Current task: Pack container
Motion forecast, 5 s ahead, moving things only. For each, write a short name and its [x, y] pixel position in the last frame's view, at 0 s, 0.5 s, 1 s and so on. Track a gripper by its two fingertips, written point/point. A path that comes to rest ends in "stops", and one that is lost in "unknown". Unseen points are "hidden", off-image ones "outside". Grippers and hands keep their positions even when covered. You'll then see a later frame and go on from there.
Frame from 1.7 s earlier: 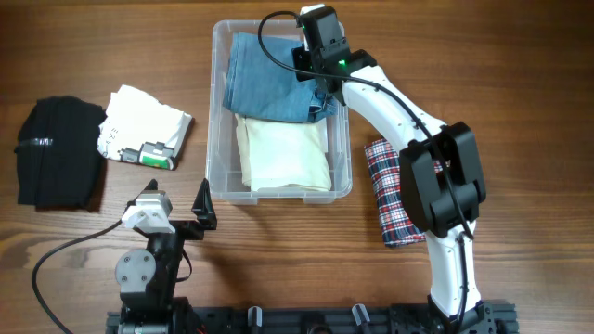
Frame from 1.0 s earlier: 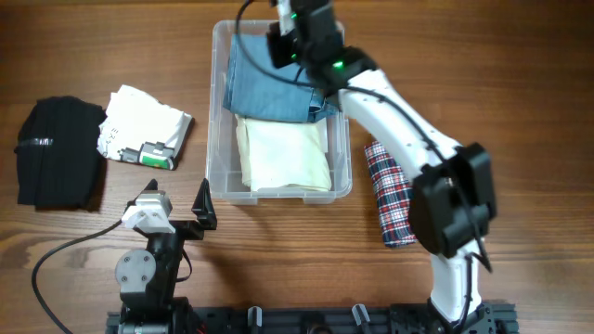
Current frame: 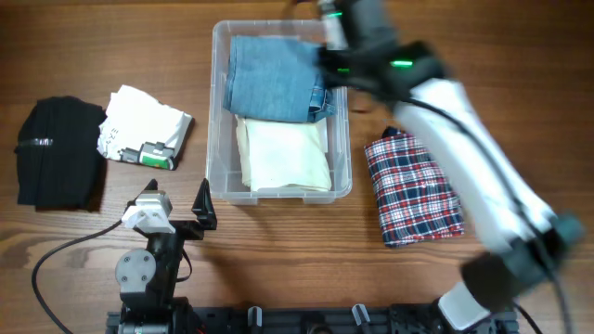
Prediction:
folded plaid shirt: [414, 188] [414, 188] [414, 188] [414, 188] [414, 188] [414, 188] [414, 188] [414, 187] [412, 186] [417, 179] [432, 133]
robot's right gripper: [332, 63]/[341, 61] [411, 117]/[437, 124] [414, 149]/[448, 175] [413, 171]/[453, 190] [406, 165]/[449, 168] [422, 160]/[464, 162] [420, 175]/[456, 176] [414, 177]/[448, 180] [416, 176]/[436, 178] [423, 176]/[429, 178] [438, 118]/[445, 122]

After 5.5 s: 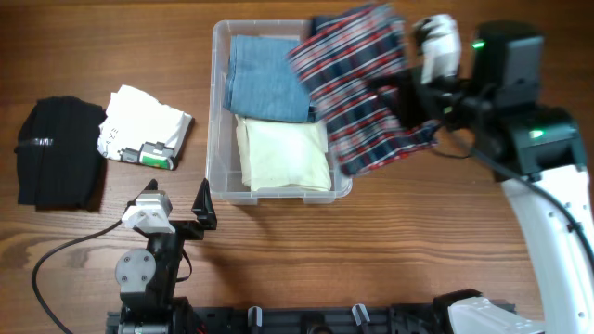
folded plaid shirt: [364, 89] [297, 116] [277, 152] [280, 154] [279, 148] stops
robot's right gripper: [369, 87]/[377, 84] [306, 114]/[309, 105] [279, 145]/[279, 136] [279, 150]/[281, 127] [268, 120]/[283, 86] [304, 105]/[341, 88] [407, 84]/[453, 86] [415, 83]/[461, 86] stops

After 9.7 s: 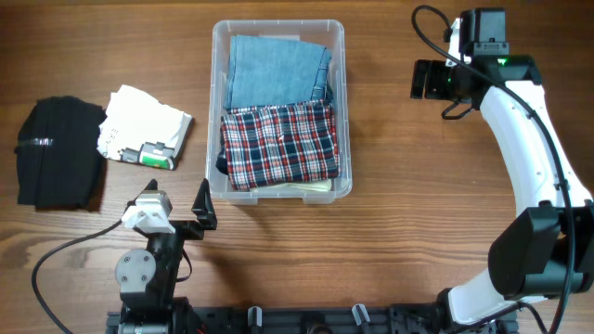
robot's left gripper: [156, 180]/[204, 180] [156, 180]/[204, 180] [156, 180]/[204, 180] [156, 180]/[204, 180] [158, 176]/[206, 178] [127, 168]/[180, 159] [109, 95]/[166, 80] [35, 148]/[73, 104] [26, 160]/[66, 125] outside/[41, 112] [18, 141]/[64, 117]

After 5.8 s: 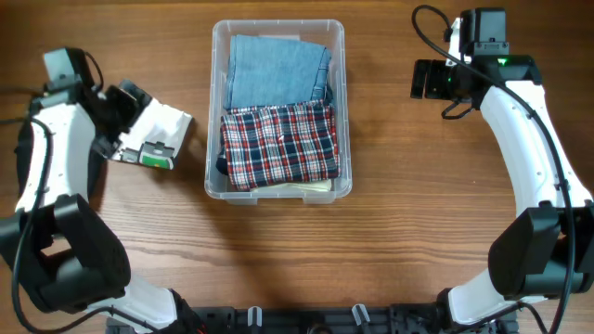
folded white printed shirt: [144, 128] [144, 128] [144, 128] [145, 127] [145, 117] [143, 69] [219, 27] [279, 27] [281, 44] [279, 50] [291, 36]
robot's left gripper: [121, 138]/[148, 102] [146, 170]/[163, 132] [147, 170]/[158, 130] [146, 159]/[152, 140] [148, 148]/[148, 146] [136, 100]/[136, 98] [205, 7]/[207, 6] [288, 35]/[291, 35] [273, 62]/[276, 61] [269, 72]/[271, 71] [284, 37]/[286, 36]

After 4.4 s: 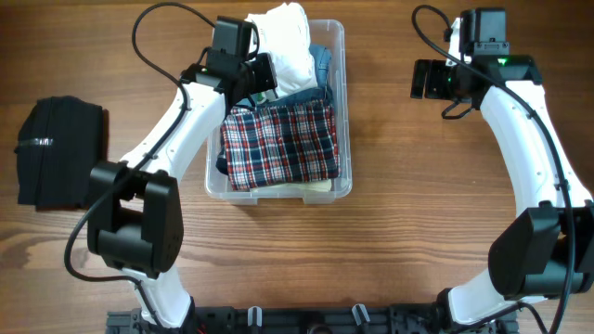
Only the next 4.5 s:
folded white printed shirt: [277, 53] [289, 39] [298, 35] [293, 65] [287, 67] stops
robot's left gripper: [267, 71]/[270, 71] [280, 49]/[283, 49] [300, 39]/[302, 38] [283, 72]/[285, 71] [240, 74]/[283, 67] [239, 60]/[284, 57] [285, 53]/[303, 52] [289, 73]/[303, 72] [246, 35]/[277, 30] [60, 104]/[100, 62]

